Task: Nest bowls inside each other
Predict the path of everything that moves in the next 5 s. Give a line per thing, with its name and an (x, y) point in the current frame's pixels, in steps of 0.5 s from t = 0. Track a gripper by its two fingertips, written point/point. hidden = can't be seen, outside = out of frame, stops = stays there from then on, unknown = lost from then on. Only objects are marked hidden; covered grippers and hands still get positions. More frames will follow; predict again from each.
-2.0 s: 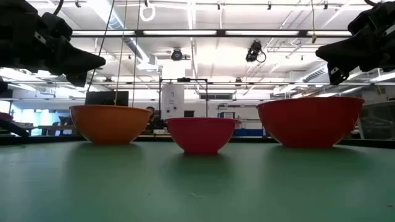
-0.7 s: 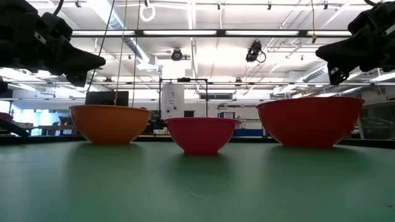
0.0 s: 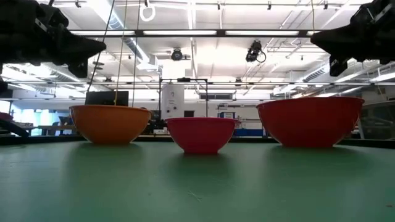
orange bowl: (110, 124) (110, 124) (110, 124) (110, 124) (110, 124) (110, 124) (110, 124) (110, 124) (110, 124) (110, 124) (122, 120)
robot's left gripper: (104, 46)/(104, 45) (106, 35)/(106, 34) (120, 31)/(118, 19) (134, 32)/(133, 21) (136, 39)/(136, 31) (137, 36)/(139, 29) (136, 44)/(138, 38) (135, 34)/(135, 25) (134, 26)/(134, 15) (133, 31)/(133, 22) (133, 32)/(133, 23)
robot's right gripper: (311, 39)/(309, 41) (305, 38)/(306, 40) (288, 26)/(294, 34) (260, 40)/(268, 50) (228, 55)/(237, 60) (201, 70)/(207, 72) (174, 71)/(178, 71) (139, 82)/(144, 80) (122, 107)/(129, 104) (123, 112)/(128, 109) (132, 121)/(134, 119)

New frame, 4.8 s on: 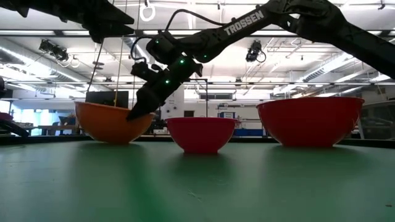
orange bowl: (114, 123) (134, 117) (149, 117) (166, 104) (188, 86) (232, 56) (280, 68) (305, 94) (305, 112) hidden (304, 117)
robot's left gripper: (133, 32)/(133, 22) (133, 32)/(133, 23) (133, 33)/(133, 24) (133, 33)/(134, 24) (133, 30)/(134, 22) (138, 35)/(140, 27) (145, 33)/(147, 24) (147, 33)/(149, 25) (149, 37)/(151, 29) stops
robot's right gripper: (128, 117)/(131, 115) (142, 126)/(143, 125) (156, 119)/(156, 119) (174, 119)/(173, 118) (201, 74)/(200, 74) (238, 40)/(238, 41) (285, 57)/(285, 57) (305, 87)/(305, 87) (304, 104)/(304, 104) (301, 109)/(303, 108) (299, 91)/(304, 92)

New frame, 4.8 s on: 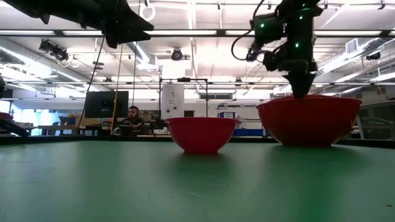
robot's left gripper: (150, 37)/(153, 29) (150, 35)/(154, 25) (162, 35)/(163, 27) (169, 37)/(170, 29) (169, 40)/(171, 33) stops
robot's right gripper: (299, 103)/(302, 101) (298, 83)/(307, 85) (316, 55)/(320, 61) (393, 48)/(382, 62) outside outside outside outside outside outside outside

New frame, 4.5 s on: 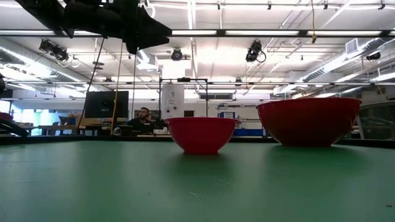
green bowl: hidden hidden hidden (378, 68) (319, 44) (295, 60) hidden hidden hidden hidden hidden
robot's left gripper: (169, 40)/(171, 32) (169, 40)/(171, 32) (163, 40)/(165, 32) (160, 36)/(162, 27) (160, 36)/(162, 27) (160, 36)/(162, 27) (160, 38)/(162, 29) (159, 43)/(161, 34) (159, 44)/(161, 35) (159, 44)/(161, 35) (162, 50)/(164, 41)
robot's right gripper: outside outside outside (381, 80)/(380, 82) (320, 53)/(321, 54) (305, 54)/(307, 55) (319, 71)/(320, 71) (323, 95)/(324, 95) (322, 110)/(325, 110) (321, 109)/(329, 107) (295, 90)/(300, 89)

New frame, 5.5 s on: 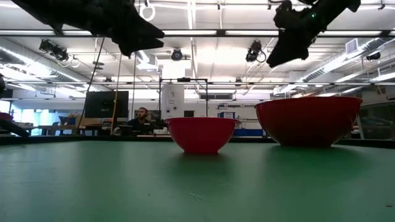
robot's left gripper: (163, 44)/(163, 35) (154, 45)/(152, 35) (130, 36)/(118, 21) (74, 56)/(55, 39) (21, 64)/outside outside outside outside outside outside (18, 103)/(18, 103)
robot's right gripper: (267, 63)/(270, 67) (254, 47)/(255, 53) (220, 44)/(220, 51) (160, 46)/(164, 54) (81, 38)/(92, 52) (79, 47)/(92, 59) (83, 54)/(96, 65) (87, 60)/(99, 70) (92, 73)/(102, 78) (103, 93)/(105, 87) (132, 80)/(129, 71)

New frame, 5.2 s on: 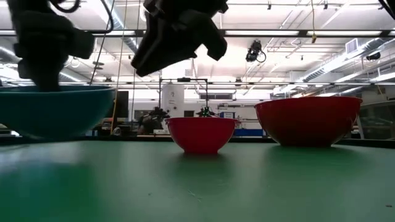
teal bowl: (52, 112) (102, 100) (120, 86) (131, 82) (152, 78) (197, 69) (246, 81) (296, 94) hidden hidden hidden
robot's left gripper: (55, 101)/(55, 101) (92, 97)/(93, 96) (106, 90)/(107, 89) (116, 84)/(116, 82) (129, 76)/(132, 68) (155, 45)/(159, 30) (156, 44)/(159, 31) (153, 51)/(156, 42) (153, 55)/(156, 47) stops
robot's right gripper: (140, 74)/(136, 66) (159, 85)/(150, 75) (158, 81)/(148, 70) (163, 84)/(157, 79) (182, 90)/(181, 89) (208, 52)/(207, 52) (268, 56)/(268, 56) (291, 86)/(291, 86) (292, 107)/(292, 107) (292, 119)/(294, 119) (284, 101)/(291, 101)

